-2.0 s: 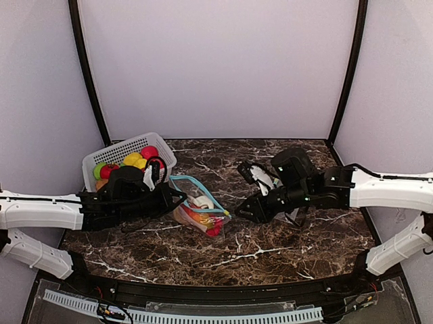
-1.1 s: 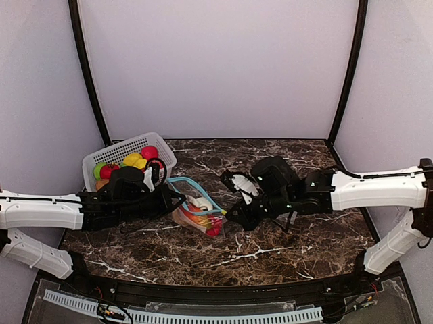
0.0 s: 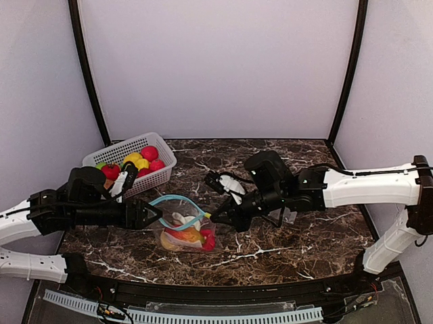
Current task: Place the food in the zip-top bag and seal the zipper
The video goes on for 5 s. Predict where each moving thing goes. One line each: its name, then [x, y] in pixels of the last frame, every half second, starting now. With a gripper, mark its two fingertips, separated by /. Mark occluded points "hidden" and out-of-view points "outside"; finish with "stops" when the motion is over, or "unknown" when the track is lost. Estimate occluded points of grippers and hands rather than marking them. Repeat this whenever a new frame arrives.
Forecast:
zip-top bag filled with food: [185, 227] [185, 231] [189, 231] [190, 231] [191, 231] [191, 232] [190, 233] [192, 233] [196, 232] [201, 232] [207, 232]
left gripper: [162, 213]/[162, 215] [197, 207]/[184, 213] [211, 213]/[203, 217] [216, 214]/[211, 217] [217, 213]/[215, 217] [218, 214]/[217, 217] [219, 215]/[218, 217] [220, 213]/[218, 215] stops
right gripper: [210, 217]/[212, 219] [212, 218]/[214, 221] [215, 217]/[216, 220] [217, 216]/[218, 219] [218, 215]/[219, 218] [220, 216]/[221, 219] [221, 215]/[223, 218] [223, 213]/[224, 215] [226, 208]/[227, 211] [231, 205]/[233, 208] [237, 201]/[239, 204]

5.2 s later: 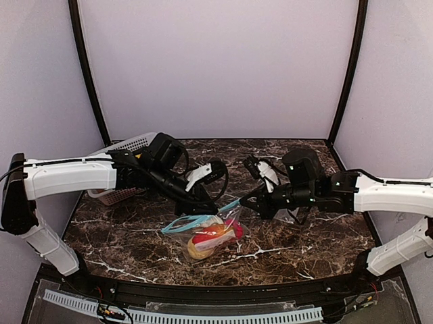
zip-top bag filled with food: [208, 232] [217, 229] [226, 225] [233, 222] [245, 216] [244, 215] [238, 212] [233, 198] [230, 191] stops
left gripper: [219, 211]/[217, 213] [216, 213]/[215, 216] [214, 215]/[213, 217] [214, 215]/[212, 218] [213, 215]/[212, 217] [210, 210]/[209, 213] [203, 204]/[202, 207] [205, 182]/[203, 185] [204, 162]/[199, 166] [191, 164]/[186, 168] [180, 169]/[177, 172]
right gripper: [239, 200]/[241, 202] [249, 196]/[250, 199] [256, 193]/[258, 195] [263, 189]/[264, 192] [272, 184]/[273, 187] [273, 184]/[275, 187] [266, 180]/[267, 183] [256, 168]/[258, 170] [266, 162]/[269, 166] [282, 181]/[285, 186] [290, 199]/[293, 204]

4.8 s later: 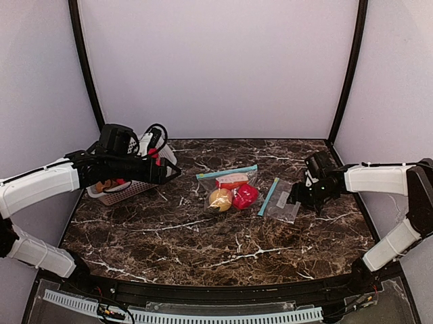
empty zip-top bag: [282, 200] [282, 200] [291, 189] [300, 173] [264, 154] [239, 140] [237, 143] [231, 155] [220, 201] [228, 226] [229, 229]
left gripper: [181, 171]/[179, 174] [178, 167]/[176, 169] [174, 163]/[173, 166] [173, 160]/[171, 163] [207, 160]/[205, 162] [212, 142]/[211, 144] [212, 136]/[212, 138] [210, 139]/[210, 142] [213, 186]/[212, 189] [223, 213]/[222, 215] [225, 215]/[223, 218]
right gripper: [290, 197]/[292, 202] [291, 200]/[294, 205] [296, 188]/[298, 191] [300, 171]/[301, 173] [275, 154]/[276, 156] [260, 142]/[260, 145] [258, 145]/[258, 148] [257, 153]/[257, 156] [261, 147]/[261, 154] [237, 176]/[239, 181] [230, 180]/[232, 186]

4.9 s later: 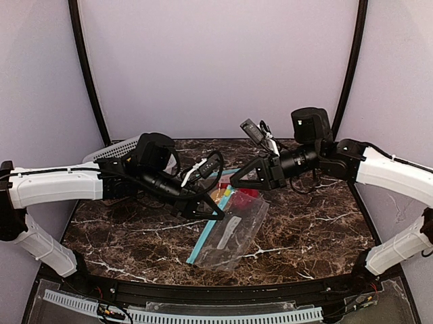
empty zip-top bag: [229, 229] [229, 229] [231, 228] [231, 225] [232, 222] [233, 218] [238, 211] [246, 202] [249, 199] [243, 197] [222, 183]
left gripper: [225, 215]/[223, 218] [225, 215]/[223, 218] [226, 213]/[225, 216] [231, 195]/[230, 198] [229, 197]/[228, 200] [227, 199]/[226, 201] [224, 203]/[223, 206] [220, 210]/[218, 213] [216, 213]/[214, 216] [211, 211]/[210, 213] [204, 200]/[203, 203]
right gripper: [230, 179]/[232, 185] [228, 183]/[230, 188] [227, 185]/[229, 189] [228, 185]/[230, 189] [232, 181]/[233, 185] [235, 177]/[237, 181] [243, 168]/[245, 171] [255, 156]/[256, 159] [260, 151]/[260, 154] [256, 154]/[257, 158] [240, 166]/[241, 170]

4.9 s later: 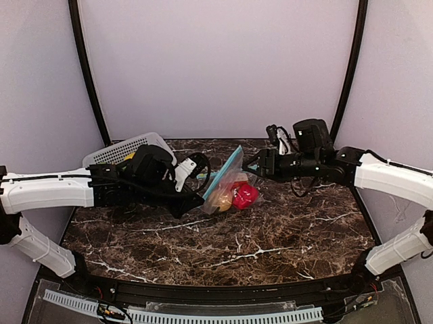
empty zip-top bag: [222, 181] [223, 190] [224, 196] [226, 199] [227, 199] [228, 198] [228, 196] [225, 188] [226, 187] [223, 190] [221, 194]
left gripper: [204, 200]/[203, 202] [205, 202]/[203, 205] [207, 205]/[205, 208] [208, 207]/[206, 210] [212, 209]/[210, 212] [217, 210]/[215, 214] [222, 209]/[220, 212] [225, 188]/[224, 191] [223, 185]/[222, 187] [213, 186]/[212, 190] [208, 189]/[207, 194]
right gripper: [243, 164]/[244, 168] [226, 173]/[227, 177] [224, 175]/[225, 179] [225, 179]/[226, 182] [225, 180]/[226, 183] [224, 181]/[226, 184] [224, 182]/[225, 184] [226, 177]/[226, 180] [226, 178]/[227, 181] [230, 182]/[231, 185] [233, 185]/[235, 187]

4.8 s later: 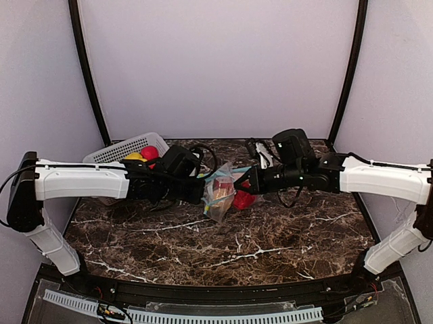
empty zip-top bag: [219, 193] [224, 196] [229, 199] [229, 199] [229, 199] [229, 199] [229, 199] [225, 197] [217, 204] [212, 214] [212, 215]
left gripper: [204, 186]/[203, 192] [216, 195]/[215, 200] [216, 200]/[215, 203] [164, 185]/[162, 190] [112, 171]/[110, 177] [112, 173]/[109, 179] [113, 173]/[109, 180] [126, 168]/[123, 174] [165, 168]/[163, 171] [197, 178]/[196, 181] [203, 188]/[201, 192]
right gripper: [233, 184]/[235, 186] [233, 187]/[234, 189] [233, 189]/[234, 192] [233, 189]/[234, 191] [233, 188]/[235, 191] [233, 188]/[235, 191] [233, 188]/[234, 191] [228, 186]/[229, 189] [217, 192]/[219, 195] [211, 202]/[213, 205] [211, 204]/[212, 206]

